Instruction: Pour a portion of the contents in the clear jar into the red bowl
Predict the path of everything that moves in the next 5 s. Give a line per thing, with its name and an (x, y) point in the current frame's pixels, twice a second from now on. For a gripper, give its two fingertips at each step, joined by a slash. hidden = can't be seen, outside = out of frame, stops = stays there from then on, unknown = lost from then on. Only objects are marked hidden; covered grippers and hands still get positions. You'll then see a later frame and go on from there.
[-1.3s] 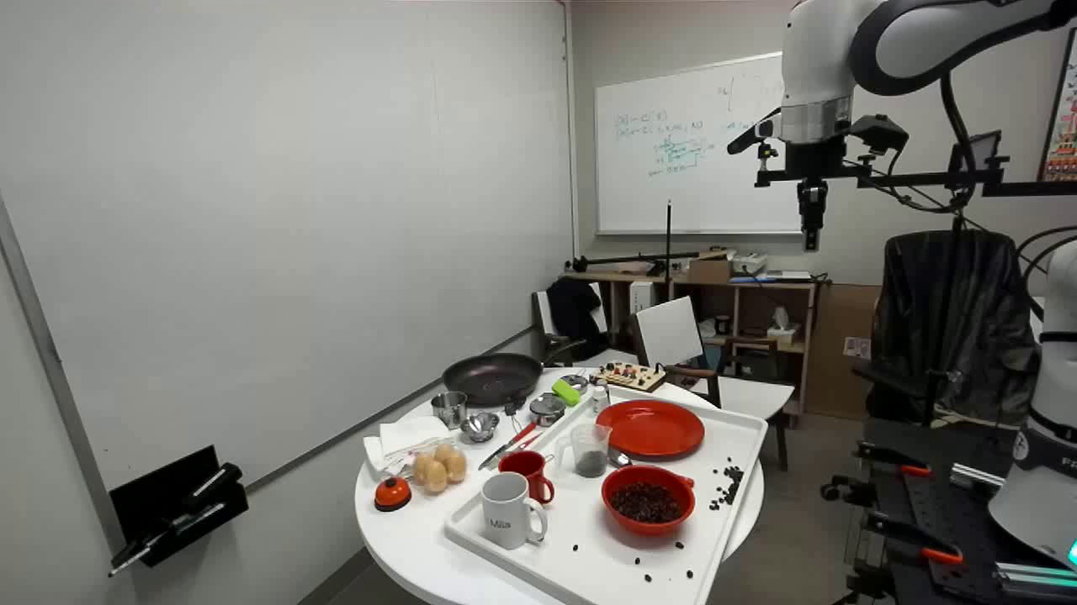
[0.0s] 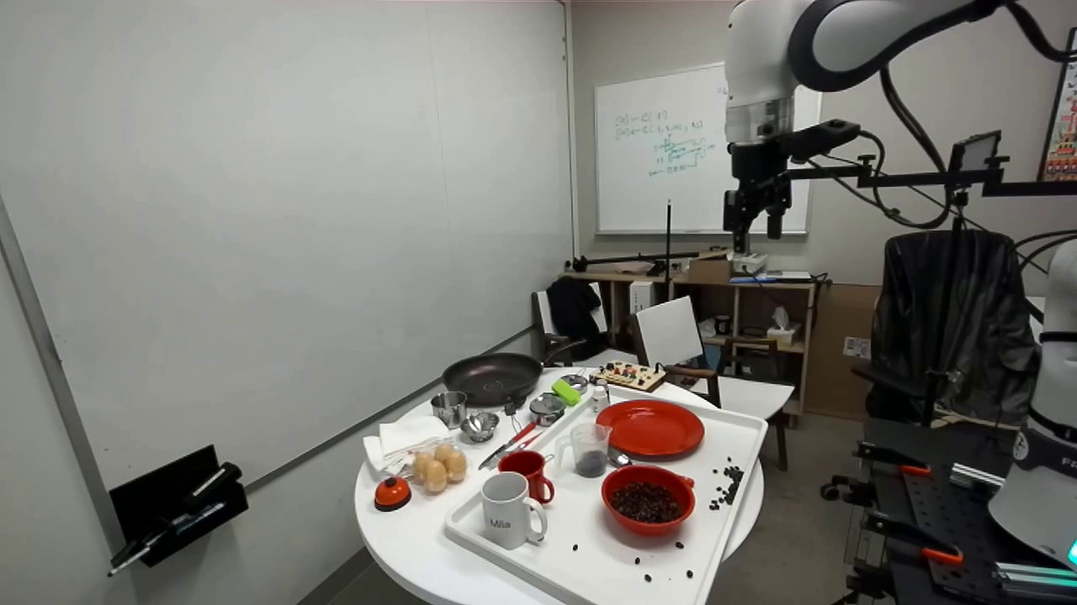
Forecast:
gripper: (772, 238)/(742, 254) (709, 276)/(665, 289) (695, 286)/(650, 297) (696, 298)/(646, 304) (641, 356)/(598, 350) (585, 379)/(555, 364) (584, 380)/(556, 364) (595, 404)/(573, 387) (590, 423)/(570, 405) (597, 437)/(578, 420) (570, 431)/(547, 413)

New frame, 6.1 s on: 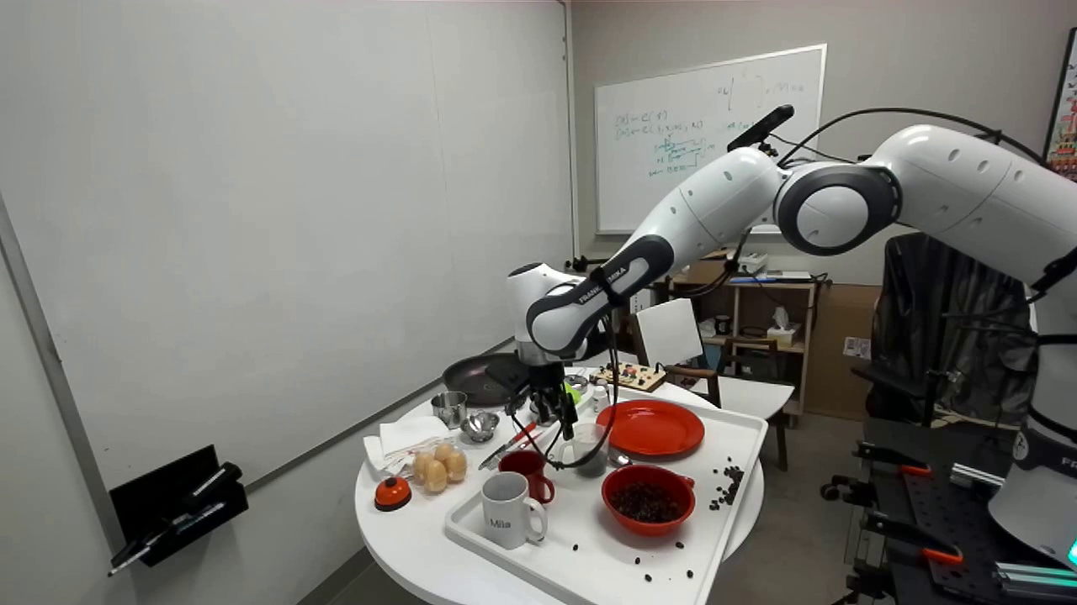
clear plastic jar: (589, 449) (589, 449) (591, 450) (587, 448) (584, 445) (586, 439) (598, 424) (610, 410) (633, 407) (660, 423) (662, 441)
gripper: (568, 437)/(546, 420) (577, 442)/(555, 425) (581, 455)/(564, 443) (577, 453)/(566, 445) (569, 448)/(562, 443) (562, 437)/(556, 432) (573, 412)/(564, 409) (597, 406)/(586, 405) (622, 403)/(609, 402) (651, 419)/(637, 419) (656, 429)/(641, 430)

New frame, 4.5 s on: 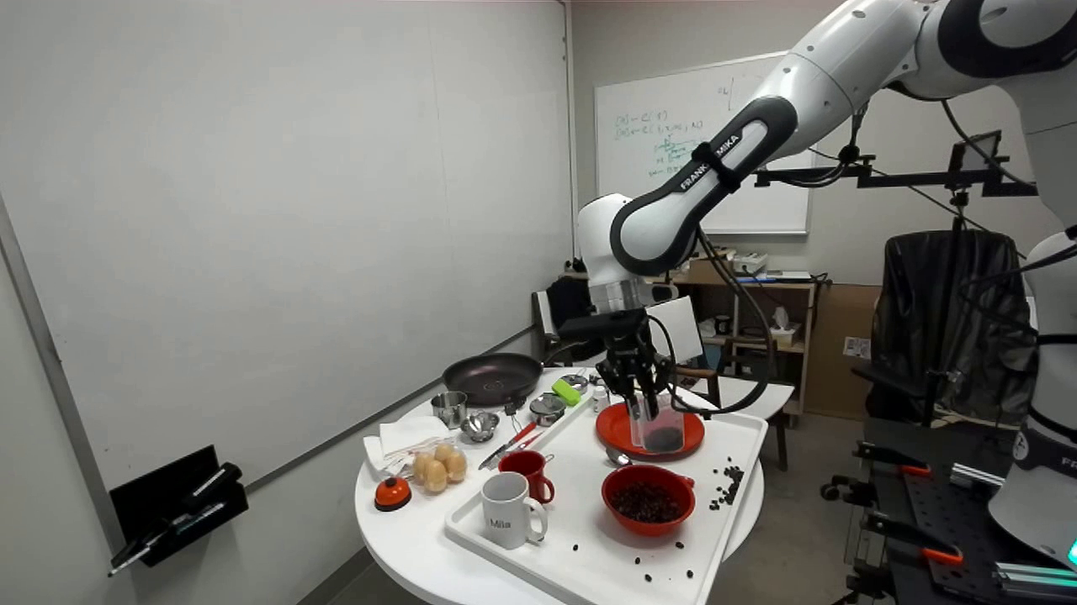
clear plastic jar: (660, 422) (662, 441) (668, 445) (671, 433) (676, 422) (683, 415) (688, 413) (661, 421) (614, 430) (612, 419) (620, 410)
gripper: (650, 418)/(637, 418) (656, 429)/(641, 429) (668, 421)/(651, 423) (674, 401)/(656, 402) (684, 385)/(665, 387) (690, 378)/(671, 380) (695, 375)/(676, 378) (658, 392)/(641, 394) (612, 408)/(597, 410) (611, 392)/(597, 394) (625, 378)/(610, 383)

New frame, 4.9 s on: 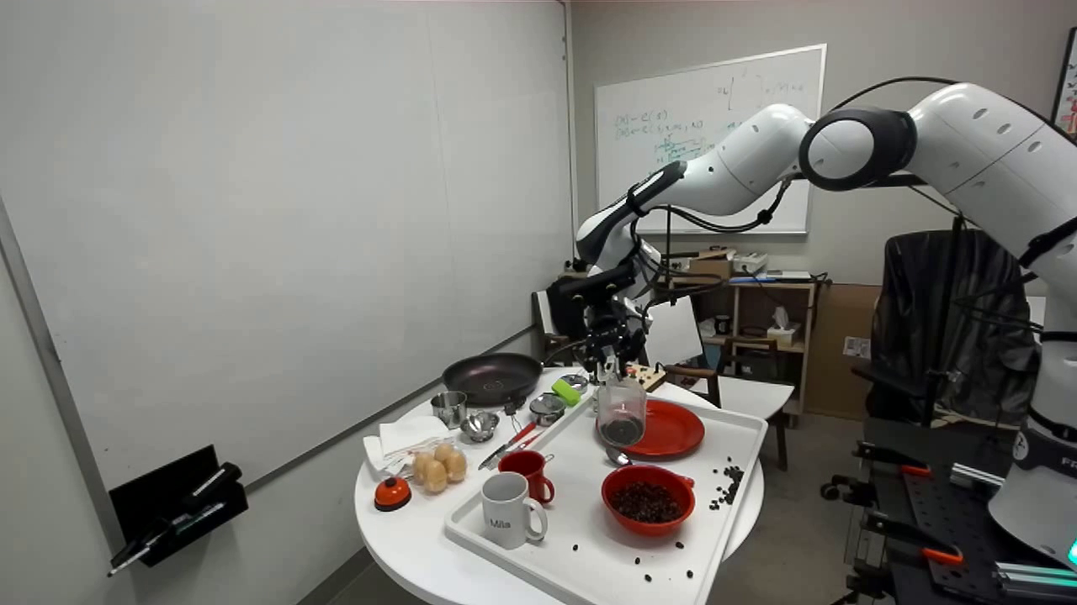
clear plastic jar: (621, 413) (616, 399) (612, 386) (608, 382) (619, 384) (651, 390) (660, 390) (661, 392) (663, 389) (663, 383) (660, 377)
gripper: (622, 382)/(606, 386) (625, 368)/(609, 372) (615, 353)/(599, 357) (612, 348)/(596, 352) (623, 352)/(607, 355) (660, 358)/(644, 362) (665, 356)/(649, 359) (667, 359)/(650, 362) (668, 357)/(652, 360) (669, 350)/(653, 353) (665, 343)/(648, 346)

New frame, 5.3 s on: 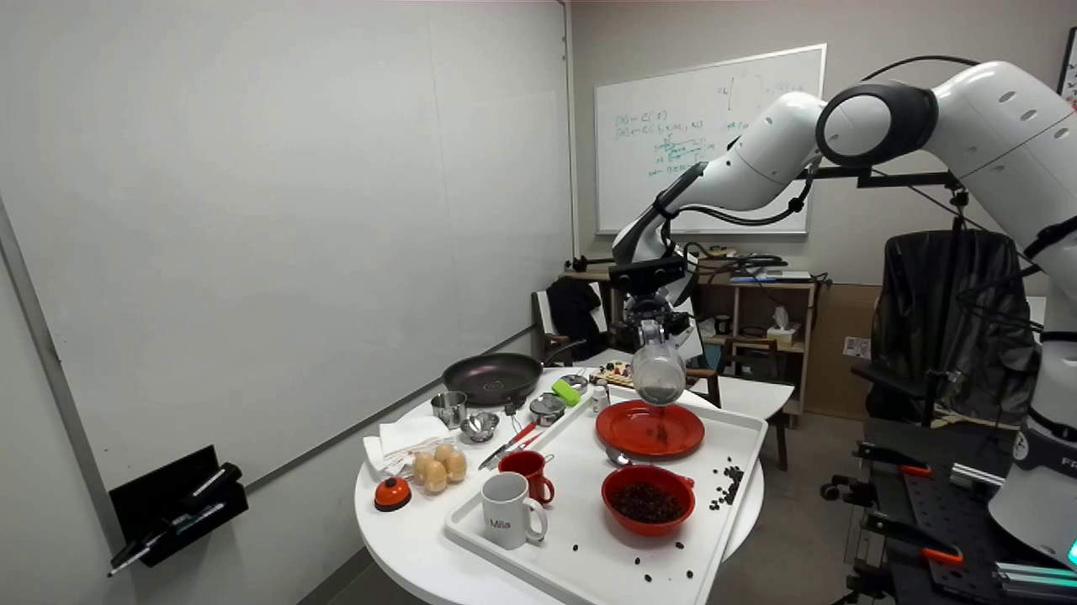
clear plastic jar: (658, 375) (661, 378) (676, 399) (688, 422) (659, 435) (640, 424) (618, 404) (615, 395) (601, 403) (602, 419) (600, 429)
gripper: (665, 341)/(648, 344) (666, 344)/(649, 347) (690, 368)/(674, 373) (689, 388)/(673, 394) (657, 413)/(642, 418) (637, 411)/(623, 413) (609, 392)/(598, 391) (604, 392)/(595, 389) (586, 405)/(577, 401) (588, 423)/(579, 419) (590, 436)/(581, 432)

